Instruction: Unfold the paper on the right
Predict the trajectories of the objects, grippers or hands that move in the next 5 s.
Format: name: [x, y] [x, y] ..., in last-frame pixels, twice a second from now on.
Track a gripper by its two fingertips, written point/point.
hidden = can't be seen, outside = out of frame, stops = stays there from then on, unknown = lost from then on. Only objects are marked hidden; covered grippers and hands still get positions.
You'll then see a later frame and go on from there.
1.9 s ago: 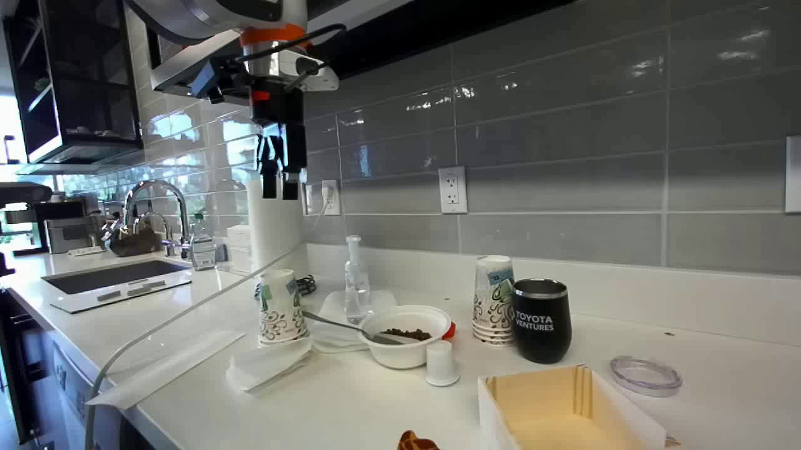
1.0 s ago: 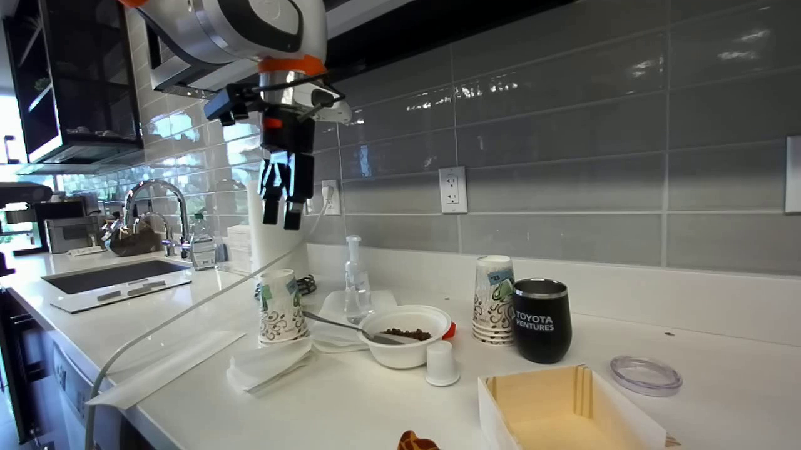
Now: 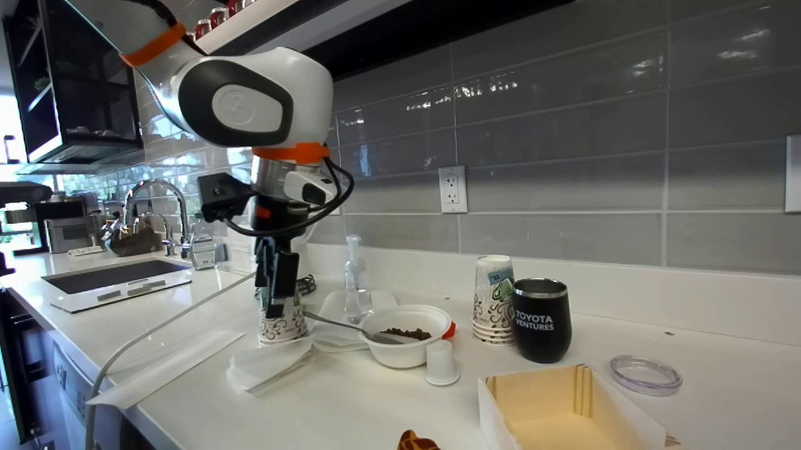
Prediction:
white paper sheet: [269, 365] [269, 365] [269, 365] [269, 365] [269, 365] [266, 361] [246, 376] [236, 387] [242, 390] [247, 391] [242, 368]
gripper: [274, 317]/[262, 288] [278, 326]/[267, 296] [269, 355]/[260, 323] [260, 370]/[254, 345] [257, 363]/[255, 358] [258, 353]/[258, 353] [234, 361]/[234, 361] [214, 359]/[214, 358] [219, 353]/[219, 353] [245, 358]/[245, 358] [242, 330]/[241, 330]

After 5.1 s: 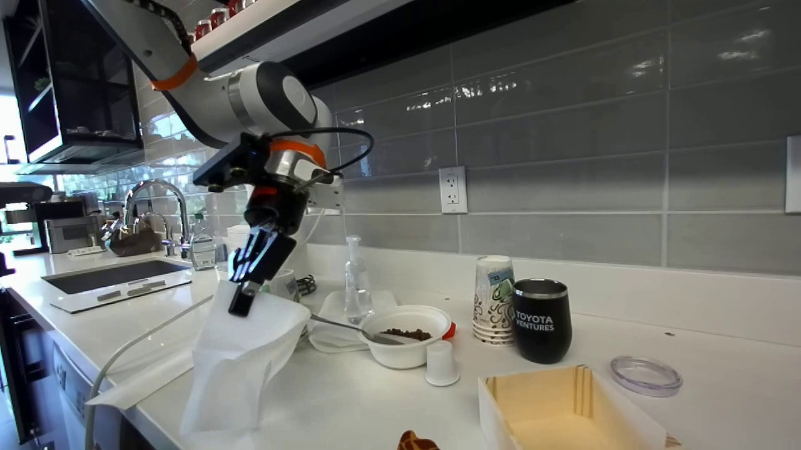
white paper sheet: [240, 361] [255, 320] [210, 299] [148, 307] [122, 322] [132, 321] [189, 333] [201, 341] [184, 337] [174, 329] [184, 326]
gripper: [240, 315]/[239, 315] [229, 272]/[229, 271] [182, 248]/[181, 247] [123, 257]/[122, 256] [99, 268]/[98, 267] [119, 262]/[118, 261] [178, 278]/[177, 277] [200, 291]/[199, 290] [171, 286]/[171, 285] [163, 269]/[163, 268] [189, 281]/[188, 281]

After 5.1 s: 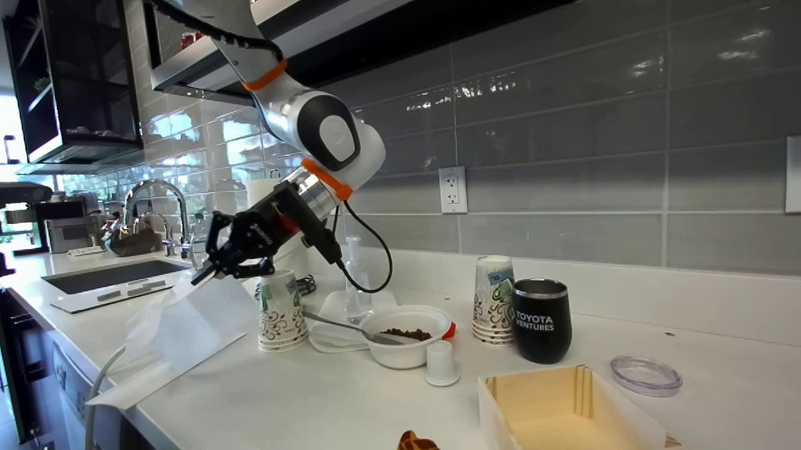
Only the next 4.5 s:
white paper sheet: [185, 325] [191, 319] [209, 326] [215, 344] [217, 365] [235, 383] [249, 388] [257, 391] [252, 399] [252, 400]
gripper: [195, 285]/[195, 284] [231, 300]/[230, 299] [258, 312]/[257, 312] [267, 327]/[266, 326] [270, 341]/[269, 340] [288, 357]/[288, 356] [299, 373]/[299, 373] [316, 384]/[309, 381] [350, 381]/[309, 370] [368, 353]/[309, 342]

